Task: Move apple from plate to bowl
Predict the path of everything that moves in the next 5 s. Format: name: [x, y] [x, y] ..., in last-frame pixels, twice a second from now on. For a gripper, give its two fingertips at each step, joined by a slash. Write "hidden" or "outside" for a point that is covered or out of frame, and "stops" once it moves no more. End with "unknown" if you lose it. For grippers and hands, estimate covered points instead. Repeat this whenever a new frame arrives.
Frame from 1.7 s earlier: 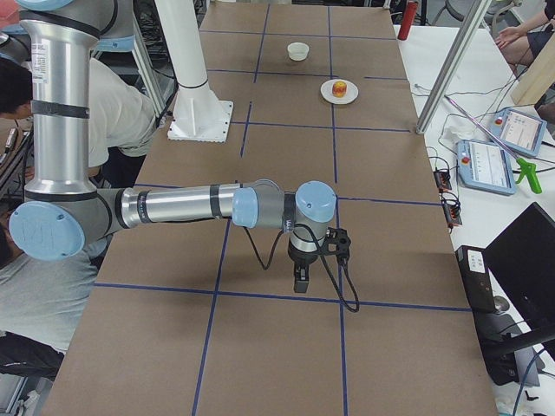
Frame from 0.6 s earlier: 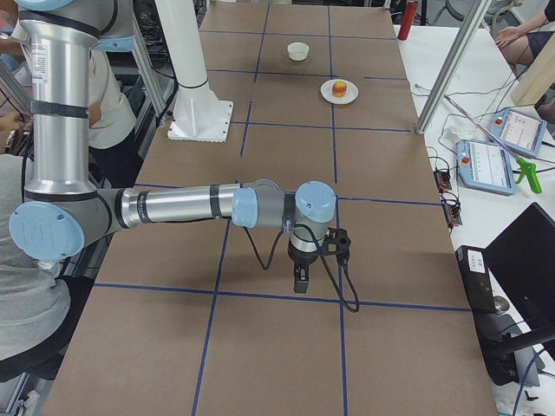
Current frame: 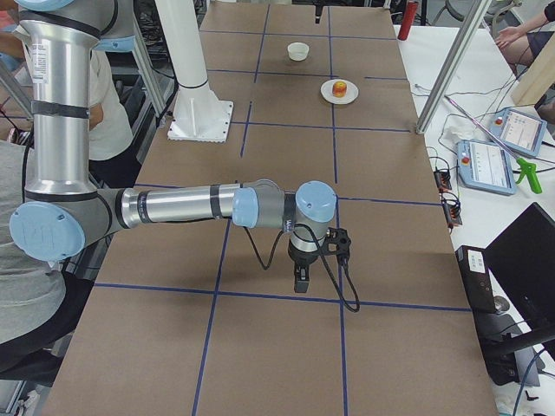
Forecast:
red-yellow apple: [339, 88] [339, 88] [339, 88] [339, 88] [339, 88] [339, 89] [340, 88] [342, 82] [329, 58] [317, 43] [309, 41]
robot's left gripper: [316, 32]/[314, 40] [318, 63]/[319, 71] [326, 75]/[328, 83] [335, 82]/[338, 90] [338, 84]/[341, 92] [337, 87]/[339, 96] [336, 90]/[337, 98] [340, 83]/[341, 89] [330, 58]/[329, 64] [311, 37]/[309, 44] [302, 37]/[300, 43]

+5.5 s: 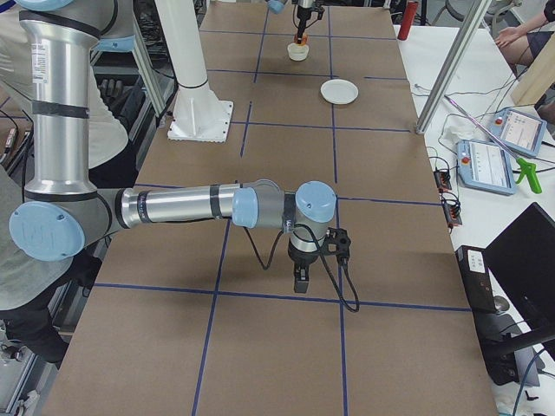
red-yellow apple: [300, 39] [301, 41] [299, 44] [296, 47] stops
robot's left gripper: [299, 41]/[296, 46] [299, 43]/[297, 48] [296, 47]/[293, 51] [293, 50]/[291, 54] [294, 51]/[292, 55] [295, 49]/[292, 54] [293, 37]/[289, 42] [306, 7]/[301, 12] outside outside outside

